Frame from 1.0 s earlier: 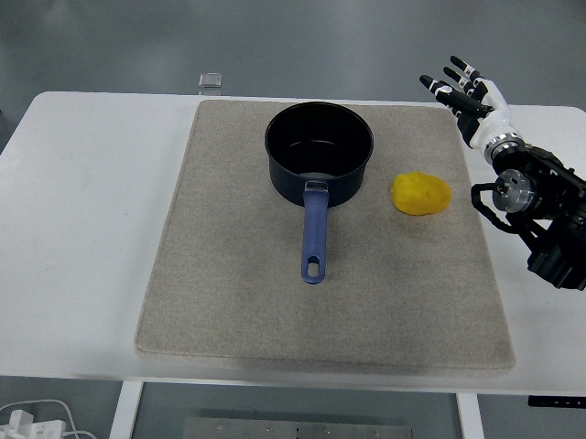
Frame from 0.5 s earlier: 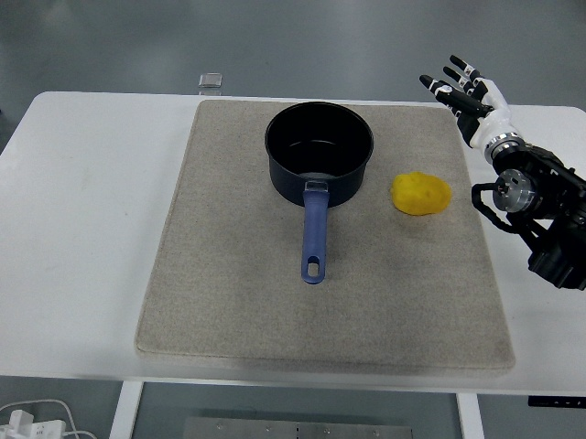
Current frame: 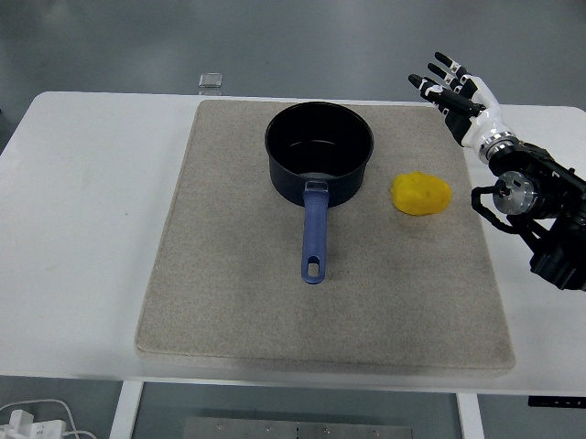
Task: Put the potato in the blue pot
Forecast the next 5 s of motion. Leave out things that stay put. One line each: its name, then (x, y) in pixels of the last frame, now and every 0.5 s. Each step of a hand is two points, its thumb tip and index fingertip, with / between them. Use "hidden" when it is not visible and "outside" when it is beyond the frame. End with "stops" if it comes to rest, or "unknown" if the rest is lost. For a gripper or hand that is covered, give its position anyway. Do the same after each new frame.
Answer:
yellow potato: (421, 194) (421, 194) (421, 194) (421, 194) (421, 194) (421, 194) (421, 194) (424, 198) (432, 201) (433, 195) (436, 184)
five-fingered robot hand: (410, 79)/(429, 66) (399, 113)/(413, 70) (409, 167)/(410, 108) (409, 207)/(400, 145) (409, 211)/(401, 149) (412, 208)/(405, 147) (411, 212)/(403, 154) (409, 216)/(399, 175) (412, 220)/(403, 183) (413, 204)/(408, 175) (413, 189)/(410, 162)

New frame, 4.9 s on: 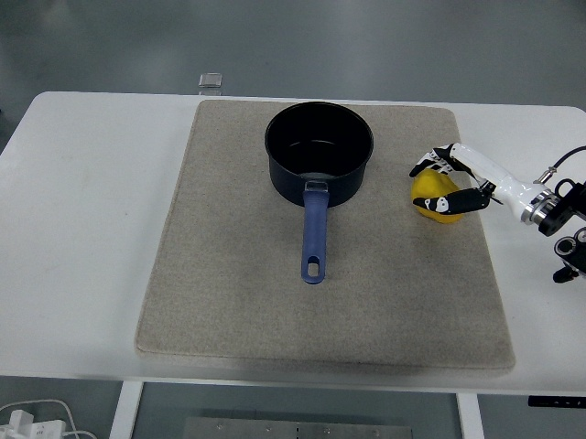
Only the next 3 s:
yellow potato: (437, 196) (434, 142) (387, 105) (341, 135) (331, 159) stops
five-fingered robot hand: (414, 201)/(410, 175) (411, 146)/(409, 117) (362, 108)/(360, 77) (297, 97)/(297, 71) (282, 101)/(283, 79) (293, 97)/(295, 69) (299, 88)/(302, 49)

